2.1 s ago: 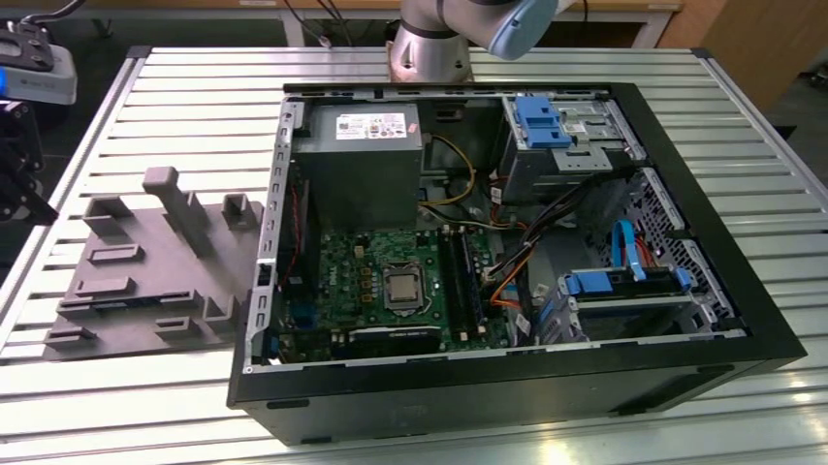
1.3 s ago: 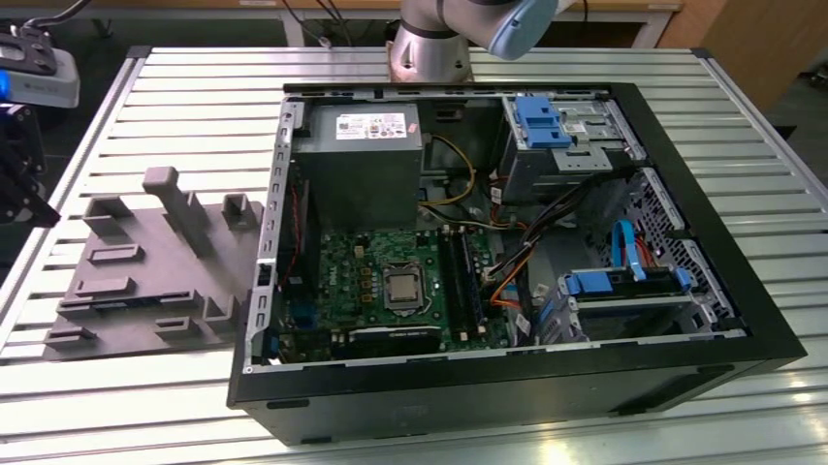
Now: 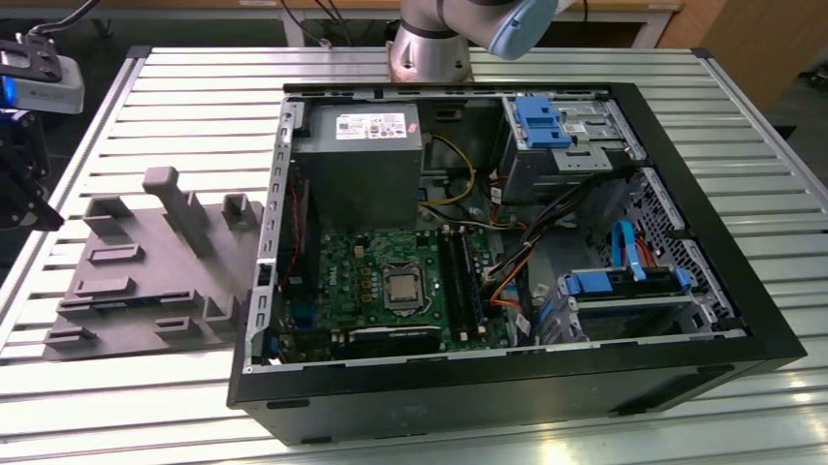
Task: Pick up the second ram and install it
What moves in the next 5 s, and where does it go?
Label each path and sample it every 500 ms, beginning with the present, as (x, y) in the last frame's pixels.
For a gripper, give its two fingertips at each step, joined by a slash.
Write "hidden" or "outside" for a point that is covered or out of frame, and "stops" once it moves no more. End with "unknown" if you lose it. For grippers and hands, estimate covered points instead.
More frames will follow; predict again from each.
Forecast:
gripper: (51, 232)/(51, 233) (53, 234)/(52, 234) (54, 235)/(54, 236) (55, 236)/(55, 237) (57, 237)/(56, 238) (58, 239)/(58, 239) (60, 240)/(60, 241) (61, 242)/(61, 242) stops

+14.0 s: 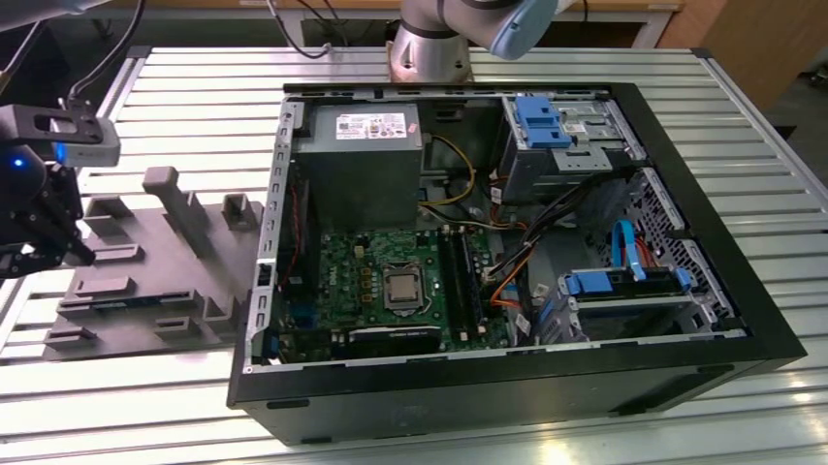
gripper: (85, 267)/(84, 267) (84, 269)/(84, 269) (84, 272)/(83, 272) (83, 276)/(83, 277) (83, 280)/(83, 281) (83, 283)/(83, 283) (84, 284)/(84, 284) (85, 284)/(85, 285) stops

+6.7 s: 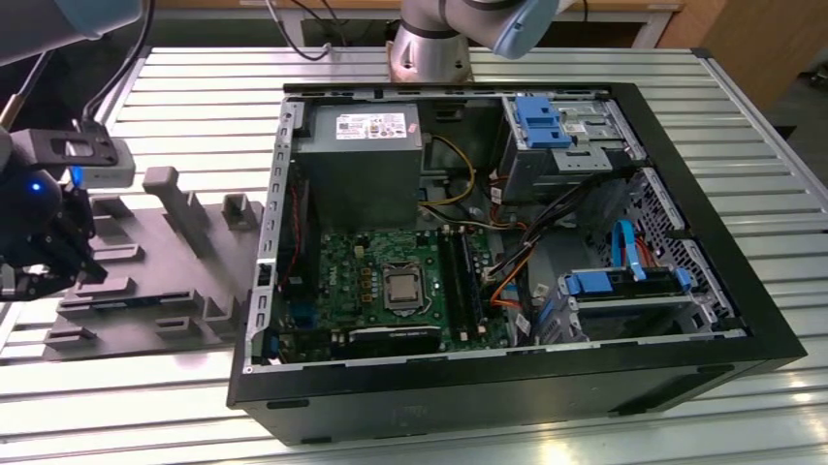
gripper: (97, 285)/(97, 285) (98, 287)/(97, 287) (99, 288)/(99, 289) (101, 289)/(101, 290) (102, 292)/(102, 292) (103, 294)/(103, 295) (105, 296)/(105, 297) (105, 297)/(105, 297) (105, 297)/(105, 297) (108, 289)/(103, 305) (109, 286)/(101, 309)

